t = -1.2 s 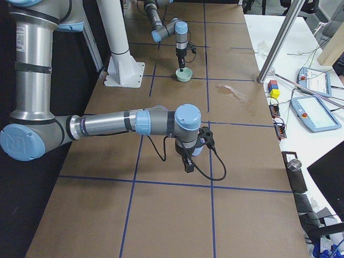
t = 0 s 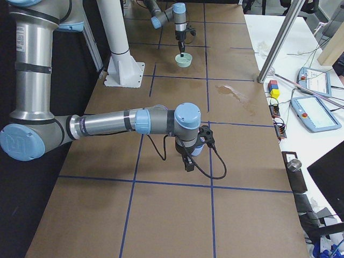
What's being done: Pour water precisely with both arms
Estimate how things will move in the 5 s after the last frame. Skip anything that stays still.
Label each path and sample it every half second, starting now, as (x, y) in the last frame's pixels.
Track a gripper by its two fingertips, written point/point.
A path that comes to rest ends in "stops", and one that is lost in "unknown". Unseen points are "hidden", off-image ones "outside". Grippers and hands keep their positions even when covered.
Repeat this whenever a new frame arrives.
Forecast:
pale green bowl: (183, 60) (185, 50) (187, 40) (189, 30) (187, 29) stops
robot's left gripper: (184, 59)/(184, 59) (185, 46)/(185, 46) (189, 36)/(189, 36) (191, 28)/(191, 28) (190, 28)/(190, 28) (188, 28)/(188, 28) (187, 29)/(187, 29) (189, 26)/(189, 26) (191, 19)/(192, 21) (196, 8)/(196, 10) (199, 2)/(197, 5)
robot's right gripper: (181, 151)/(188, 168) (181, 151)/(187, 168) (181, 151)/(187, 168) (181, 150)/(187, 168) (181, 150)/(188, 168) (181, 149)/(188, 167) (182, 147)/(189, 164) (184, 144)/(192, 161) (183, 144)/(191, 161) (177, 148)/(183, 165) (173, 151)/(178, 168)

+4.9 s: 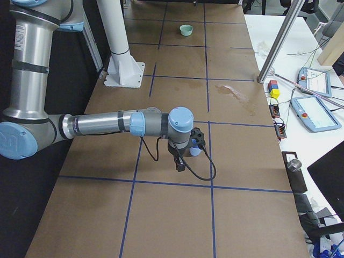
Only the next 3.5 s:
robot's left gripper: (198, 4)/(197, 7) outside/(196, 1) outside outside stops

